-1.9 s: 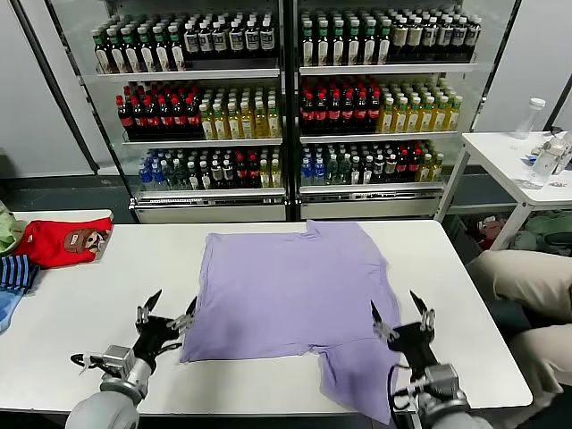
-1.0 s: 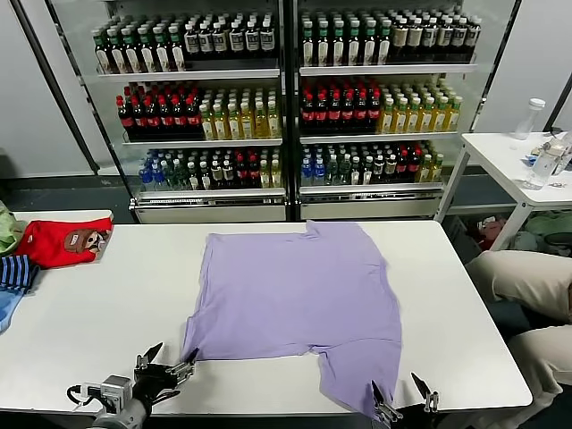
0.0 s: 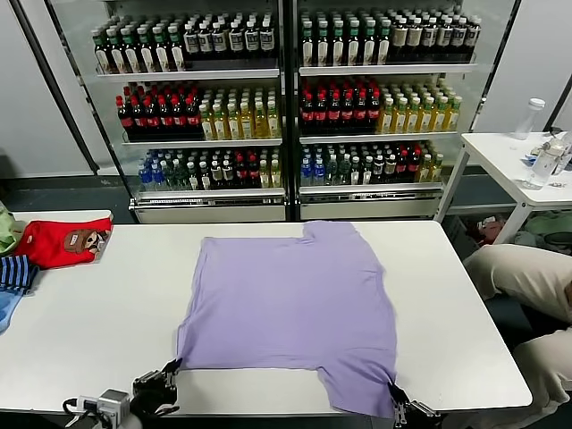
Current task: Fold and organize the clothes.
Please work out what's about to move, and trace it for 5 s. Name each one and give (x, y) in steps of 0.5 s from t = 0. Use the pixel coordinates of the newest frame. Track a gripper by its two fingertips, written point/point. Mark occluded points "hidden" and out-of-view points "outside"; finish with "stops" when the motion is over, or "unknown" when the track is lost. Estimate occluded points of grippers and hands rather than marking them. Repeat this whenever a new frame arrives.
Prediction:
lavender T-shirt: (297, 310) (285, 318) (286, 298) (284, 294) (283, 292) (283, 291) (283, 291) (283, 291) (283, 296) (285, 309) (286, 317)
robot's left gripper: (176, 364)/(178, 364) (157, 372)/(159, 372) (166, 331)/(168, 331) (176, 310)/(178, 310) (178, 303)/(180, 303) (163, 305)/(184, 308) (157, 320)/(190, 321) (167, 328)/(181, 328) (170, 330)/(172, 330) (169, 348)/(171, 348) (148, 334)/(167, 336)
robot's right gripper: (391, 384)/(388, 385) (390, 361)/(387, 362) (390, 327)/(387, 328) (379, 313)/(376, 313) (374, 303)/(369, 303) (395, 312)/(367, 316) (394, 332)/(363, 336) (377, 338)/(367, 339) (381, 339)/(378, 339) (386, 361)/(381, 362) (406, 335)/(379, 338)

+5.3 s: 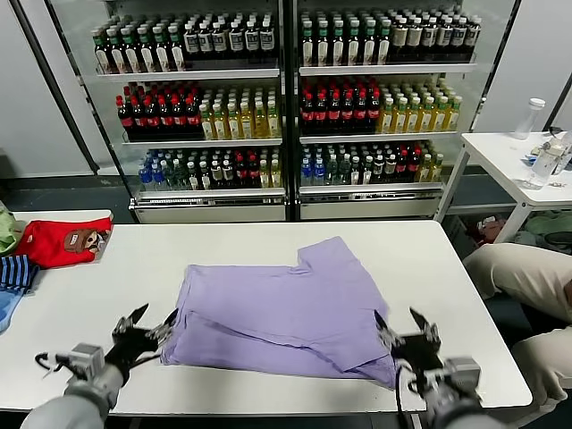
lavender T-shirt: (286, 317) (285, 317) (285, 317) (284, 317) (283, 316) (281, 315) (278, 319) (277, 325) (277, 330) stops
robot's left gripper: (146, 303)/(178, 308) (167, 269)/(198, 274) (168, 264)/(196, 268) (167, 264)/(194, 267) (178, 268)/(192, 270) (187, 266)/(188, 267) (183, 269)/(185, 269) (182, 285)/(183, 285) (182, 293)/(184, 294) (180, 300)/(182, 300) (160, 293)/(180, 296)
robot's right gripper: (404, 291)/(367, 294) (382, 239)/(351, 240) (356, 235)/(328, 235) (354, 240)/(327, 240) (344, 242)/(331, 242) (343, 234)/(341, 234) (357, 248)/(354, 248) (361, 275)/(358, 275) (364, 286)/(361, 286) (367, 296)/(363, 297) (393, 302)/(368, 304)

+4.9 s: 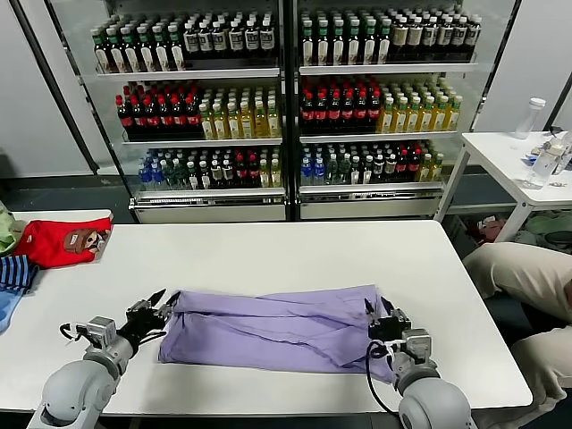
lavender T-shirt: (277, 332) (277, 332) (277, 332) (276, 331) (275, 330) (222, 324) (202, 322) (229, 321) stops
robot's left gripper: (163, 293)/(178, 295) (157, 309)/(190, 309) (162, 316)/(194, 312) (175, 319)/(196, 317) (180, 314)/(183, 314) (106, 295)/(109, 295) (145, 283)/(147, 283) (233, 287)/(235, 287) (255, 283)/(268, 283) (180, 294)/(213, 293) (170, 316)/(198, 314)
robot's right gripper: (387, 301)/(366, 304) (404, 302)/(366, 306) (404, 304)/(366, 308) (404, 305)/(366, 309) (405, 305)/(367, 309) (402, 302)/(364, 305) stops

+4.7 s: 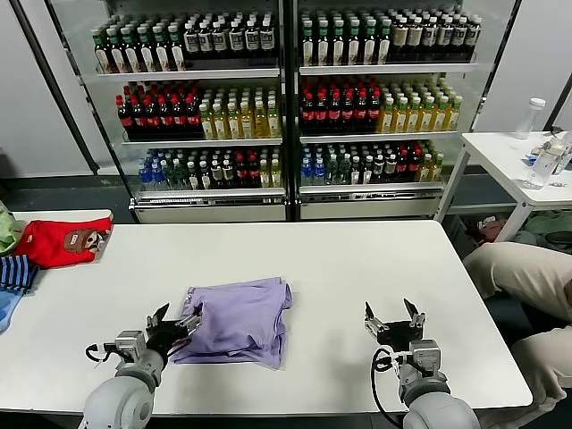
lavender T-shirt: (233, 324) (233, 324) (228, 324) (143, 313) (156, 308) (239, 311) (264, 318) (266, 320) (266, 320) (282, 316) (298, 312)
robot's left gripper: (168, 307)/(202, 305) (179, 319)/(199, 317) (191, 318)/(193, 317) (100, 286)/(103, 286) (162, 282)/(165, 282) (272, 283)/(279, 285) (212, 246)/(242, 254) (174, 254)/(211, 264) (158, 255)/(196, 263) (154, 254)/(192, 261) (163, 254)/(200, 262)
robot's right gripper: (404, 302)/(366, 306) (402, 301)/(364, 305) (403, 299)/(365, 303) (402, 297)/(364, 301) (407, 296)/(368, 301) (409, 296)/(370, 301) (401, 287)/(364, 291) (343, 309)/(310, 310) (319, 320)/(302, 318) (329, 290)/(327, 290) (355, 280)/(341, 281)

